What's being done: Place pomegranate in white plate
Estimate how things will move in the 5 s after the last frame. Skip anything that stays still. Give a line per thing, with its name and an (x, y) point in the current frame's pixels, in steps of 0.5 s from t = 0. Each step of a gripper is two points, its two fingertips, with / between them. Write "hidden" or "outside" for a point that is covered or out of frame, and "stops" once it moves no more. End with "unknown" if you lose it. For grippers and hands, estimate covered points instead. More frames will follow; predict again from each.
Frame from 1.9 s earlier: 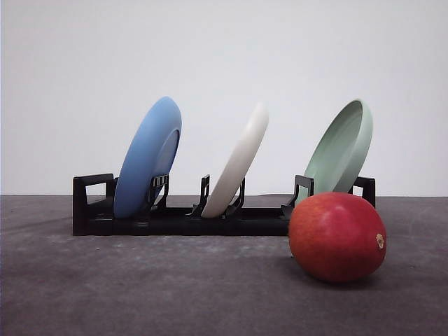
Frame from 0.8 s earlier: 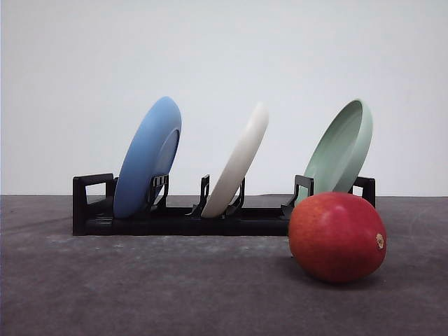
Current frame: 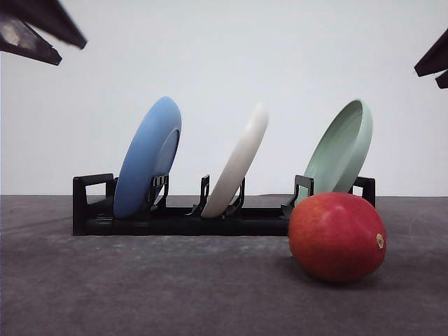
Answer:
white plate: (235, 160) (235, 160) (235, 160) (235, 160) (232, 154) (230, 148) (208, 98) (182, 76) (154, 118) (150, 193) (158, 238)
robot's left gripper: (66, 53)/(85, 38) (130, 45)/(146, 31) (217, 102)/(238, 99) (257, 130)/(279, 130) (266, 136)/(267, 136) (263, 104)/(263, 104) (261, 21)/(261, 21) outside outside (249, 150)/(250, 150) (258, 237)/(259, 238)
robot's right gripper: (415, 70)/(435, 84) (415, 69)/(435, 84) (415, 70)/(435, 84) (415, 69)/(435, 84) (415, 69)/(435, 84) (415, 69)/(435, 84) (415, 69)/(435, 84) (417, 74)/(437, 88) (423, 87)/(444, 102) stops

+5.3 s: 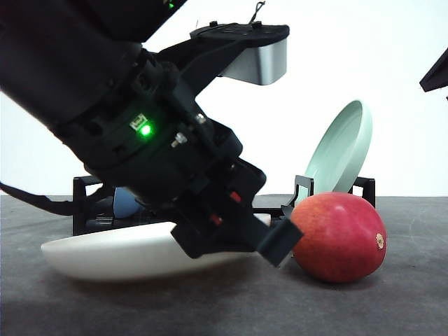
white plate: (155, 249) (158, 262) stops
red pomegranate: (337, 237) (337, 237) (337, 237) (337, 237) (337, 237) (322, 225) (294, 203) (266, 181) (190, 205) (173, 225) (172, 229)
robot's left gripper: (257, 240)/(264, 246) (244, 198)/(283, 199) (101, 118)/(130, 101) outside/(30, 81) stops
robot's right gripper: (423, 87)/(444, 102) (422, 86)/(443, 100) (419, 81)/(439, 98) (411, 73)/(438, 100) (345, 167)/(393, 183) (303, 220)/(351, 227) (318, 249)/(353, 252) (236, 187)/(270, 193) (143, 221)/(181, 222) (137, 244)/(180, 241) (124, 228)/(176, 228)

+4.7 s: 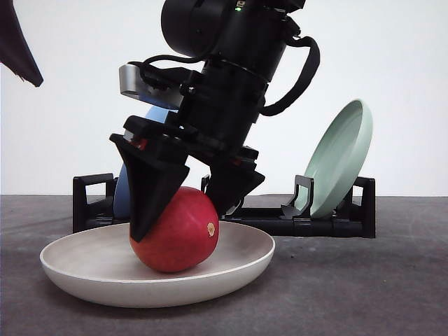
robot's left gripper: (0, 93)/(32, 79) (0, 93)/(32, 79) outside/(32, 79) outside/(26, 83) (13, 88)/(13, 88) outside outside outside outside stops
robot's right gripper: (131, 244)/(184, 241) (117, 163)/(166, 173) (247, 111)/(282, 134) (346, 106)/(376, 128) (362, 114)/(364, 116) (362, 114)/(364, 116) (362, 114)/(364, 116) (362, 114)/(364, 116) (362, 114)/(364, 116) (415, 110)/(417, 111) outside

